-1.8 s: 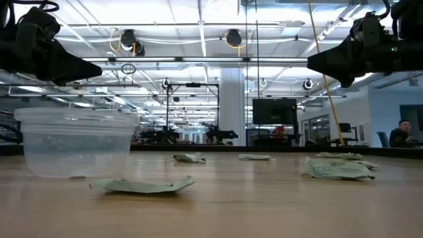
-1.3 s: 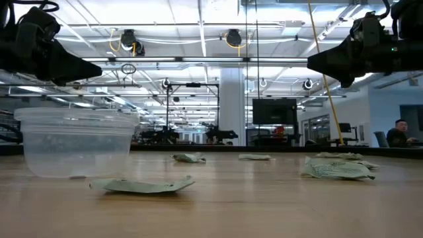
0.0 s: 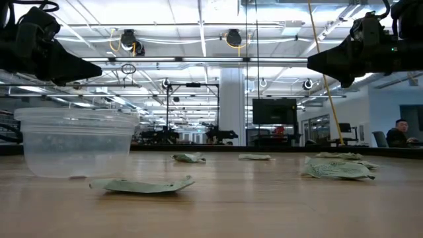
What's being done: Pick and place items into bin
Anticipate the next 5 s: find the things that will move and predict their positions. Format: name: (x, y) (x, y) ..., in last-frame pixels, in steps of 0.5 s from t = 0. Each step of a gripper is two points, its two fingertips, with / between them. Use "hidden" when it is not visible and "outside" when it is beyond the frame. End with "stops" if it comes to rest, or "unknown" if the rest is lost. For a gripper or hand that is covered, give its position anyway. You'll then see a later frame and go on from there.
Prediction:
robot's left gripper: (102, 72)/(101, 70) (102, 72)/(101, 70) (102, 72)/(101, 70) (102, 72)/(101, 70) (102, 72)/(101, 70) (102, 72)/(101, 70) (101, 71)/(100, 68) (103, 56)/(102, 52) (105, 47)/(105, 43) (124, 47)/(125, 44) (149, 71)/(151, 69)
robot's right gripper: (316, 63)/(315, 67) (316, 63)/(315, 67) (316, 63)/(315, 67) (316, 63)/(315, 67) (316, 63)/(315, 67) (316, 63)/(315, 67) (316, 63)/(315, 67) (316, 63)/(315, 67) (314, 64)/(314, 67) (322, 107)/(322, 107) (330, 128)/(330, 126)

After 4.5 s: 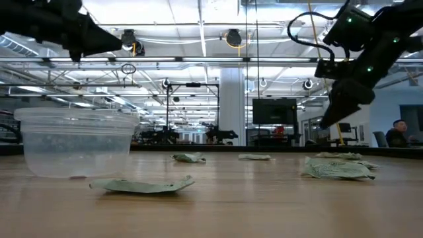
pale green packet: (329, 155) (329, 155) (329, 155) (323, 151) (322, 64) hidden hidden hidden hidden hidden hidden
robot's left gripper: (124, 47)/(125, 44) (149, 71)/(151, 69) (162, 75)/(164, 73) (163, 71)/(166, 70) (163, 71)/(166, 70) (161, 75)/(164, 73) (154, 88)/(157, 87) (155, 88)/(158, 86) (157, 88)/(160, 85) (165, 84)/(166, 81) (179, 113)/(181, 110)
robot's right gripper: (322, 107)/(322, 107) (330, 128)/(330, 126) (327, 135)/(328, 133) (330, 137)/(330, 137) (315, 74)/(315, 74) (417, 16)/(417, 16) outside outside outside (375, 12)/(361, 19) (343, 36)/(338, 40)

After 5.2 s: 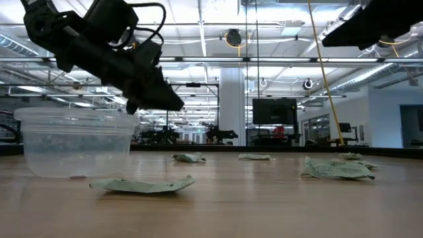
pale green packet: (193, 156) (193, 156) (193, 154) (194, 147) (195, 139) (186, 120) (138, 77) (96, 125) (92, 140) (87, 161) (86, 165)
robot's left gripper: (183, 109)/(186, 105) (198, 120)/(201, 117) (194, 135)/(199, 135) (192, 154)/(196, 156) (191, 154)/(193, 154) (200, 108)/(200, 108) (130, 56)/(130, 56) (109, 123)/(109, 123) (111, 127)/(110, 127) (111, 128)/(109, 126) (119, 73)/(113, 58)
robot's right gripper: (333, 34)/(330, 37) (330, 50)/(328, 52) (327, 43)/(325, 46) (328, 43)/(326, 46) (328, 43)/(326, 46) (328, 43)/(326, 46) (328, 43)/(326, 46) (328, 43)/(326, 46) (328, 44)/(326, 47) (326, 54)/(323, 57) (325, 94)/(324, 93)

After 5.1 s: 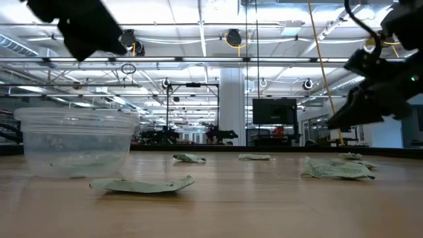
robot's left gripper: (127, 51)/(122, 34) (151, 11)/outside (153, 15)/(150, 0) (153, 15)/outside (153, 15)/outside (153, 15)/outside (153, 14)/outside (152, 13)/outside (155, 18)/(153, 3) (173, 99)/(179, 92) (180, 154)/(187, 150)
robot's right gripper: (328, 105)/(328, 103) (344, 131)/(341, 128) (346, 134)/(344, 130) (348, 136)/(346, 133) (350, 137)/(350, 136) (328, 59)/(328, 59) outside outside outside outside (356, 13)/(345, 16)

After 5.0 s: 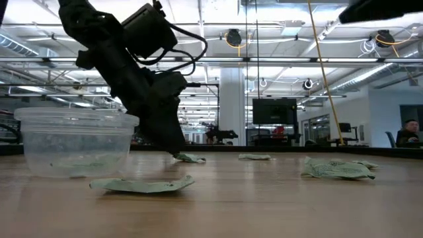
clear plastic tub: (77, 142) (77, 142) (77, 142) (72, 141) (66, 140) stops
pale green packet: (86, 165) (86, 165) (86, 165) (81, 164) (72, 162) stops
pale green packet: (189, 159) (186, 157) (176, 79) (85, 102) (77, 147) (92, 153) stops
pale green packet: (254, 157) (254, 157) (254, 157) (254, 157) (254, 157) (254, 157) (254, 157) (254, 157) (254, 157) (254, 157) (260, 143)
robot's left gripper: (180, 154)/(187, 150) (180, 159)/(184, 157) (173, 84)/(173, 84) (87, 111)/(86, 110) (86, 137)/(83, 135) (102, 129)/(100, 125) (148, 55)/(147, 46) (170, 73)/(171, 66) (172, 77)/(174, 69) stops
robot's right gripper: (356, 13)/(345, 16) (351, 24)/(341, 26) (351, 24)/(341, 27) (351, 24)/(341, 26) (351, 24)/(341, 26) (351, 24)/(341, 26) (338, 49)/(330, 51) (302, 95)/(296, 94) (277, 136)/(275, 131) (277, 144)/(276, 142) (277, 137)/(277, 137)

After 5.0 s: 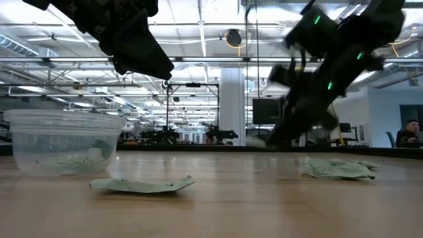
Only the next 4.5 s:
pale green packet: (260, 143) (391, 11) hidden hidden hidden hidden hidden hidden hidden hidden
pale green packet: (142, 186) (142, 186) (142, 186) (142, 186) (142, 186) (142, 186) (142, 186) (146, 184) (156, 160) (117, 69)
robot's left gripper: (172, 78)/(174, 69) (175, 76)/(177, 68) (177, 75)/(180, 66) (183, 68)/(186, 56) (206, 93)/(209, 79) (190, 80)/(175, 64) (200, 125)/(182, 117) (199, 174)/(183, 177) (189, 184)/(188, 184) (142, 51)/(142, 51)
robot's right gripper: (277, 137)/(277, 137) (384, 43)/(384, 43) outside outside (362, 47)/(353, 49) (351, 51)/(343, 53) stops

